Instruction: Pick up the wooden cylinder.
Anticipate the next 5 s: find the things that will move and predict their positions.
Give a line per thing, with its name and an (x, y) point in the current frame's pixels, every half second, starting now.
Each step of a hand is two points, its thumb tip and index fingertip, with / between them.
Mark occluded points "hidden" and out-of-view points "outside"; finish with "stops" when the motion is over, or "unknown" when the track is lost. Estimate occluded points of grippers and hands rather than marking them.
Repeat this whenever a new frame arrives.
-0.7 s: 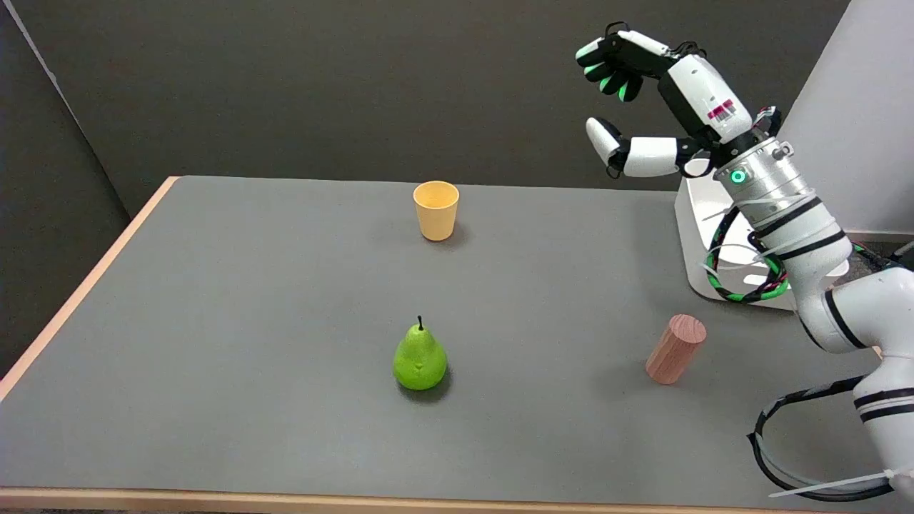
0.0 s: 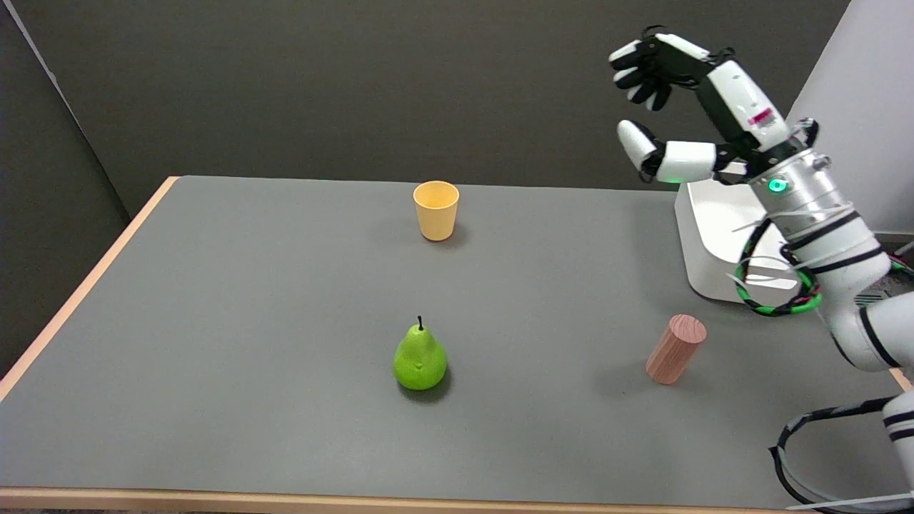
white five-fingered robot hand: (621, 124)/(610, 59) (679, 161)/(673, 96) (688, 212)/(679, 152) (663, 273)/(646, 218) (660, 307)/(638, 251) (658, 315)/(636, 261) (656, 323)/(633, 271) (653, 330)/(630, 279) (650, 337)/(627, 287) (646, 345)/(623, 304) (639, 348)/(631, 319)

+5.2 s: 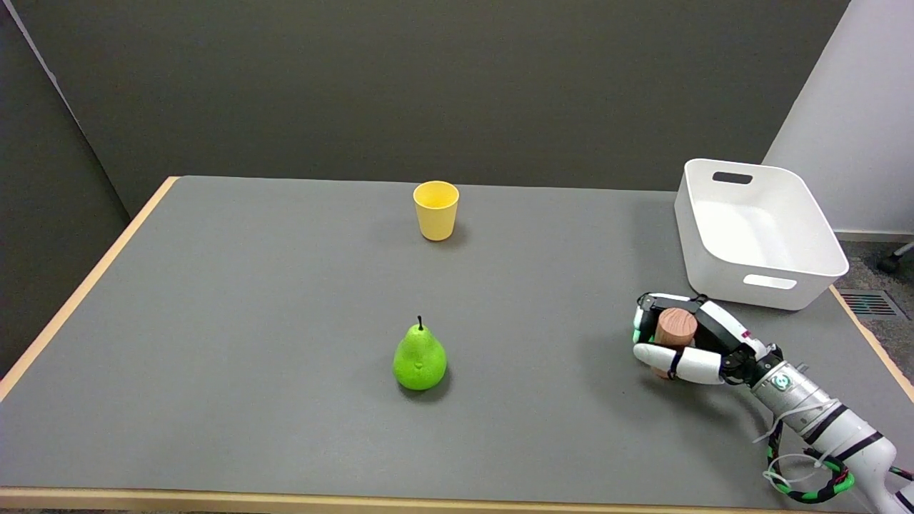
wooden cylinder: (670, 344) (672, 341) (674, 339) (677, 337) (679, 336) (683, 337) (691, 342) (692, 342) (692, 333) (692, 320) (691, 311)
white five-fingered robot hand: (636, 348)/(637, 323) (640, 345)/(639, 322) (644, 342)/(641, 320) (647, 336)/(641, 316) (648, 327)/(636, 306) (648, 327)/(652, 309) (646, 332)/(659, 310) (644, 330)/(661, 311) (644, 321)/(663, 303) (645, 306)/(664, 290) (644, 297)/(663, 281)

